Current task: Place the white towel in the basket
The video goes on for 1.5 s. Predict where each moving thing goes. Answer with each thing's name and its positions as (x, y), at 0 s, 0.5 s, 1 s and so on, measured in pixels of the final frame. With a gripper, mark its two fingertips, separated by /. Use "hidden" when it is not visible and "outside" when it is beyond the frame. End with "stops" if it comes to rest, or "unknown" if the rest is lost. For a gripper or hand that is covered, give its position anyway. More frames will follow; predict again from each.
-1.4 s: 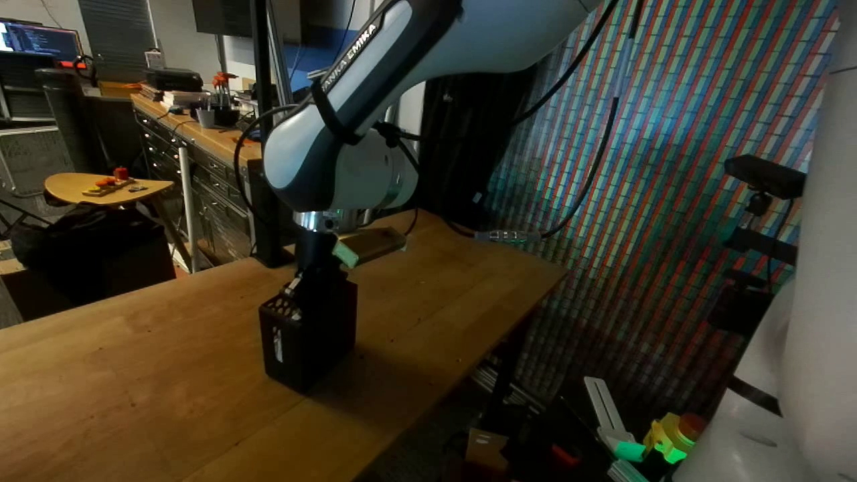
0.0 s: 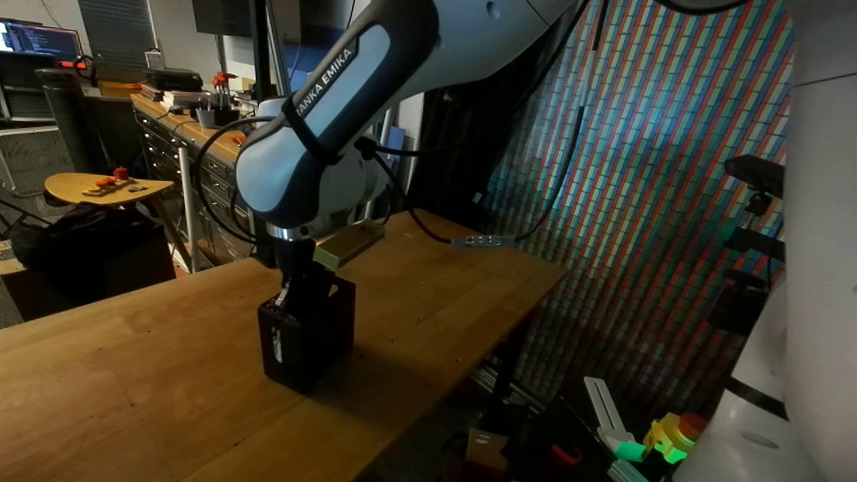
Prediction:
gripper: (310, 333)/(310, 334) (311, 330)/(311, 331) (324, 280)/(324, 280) (344, 206)/(343, 206)

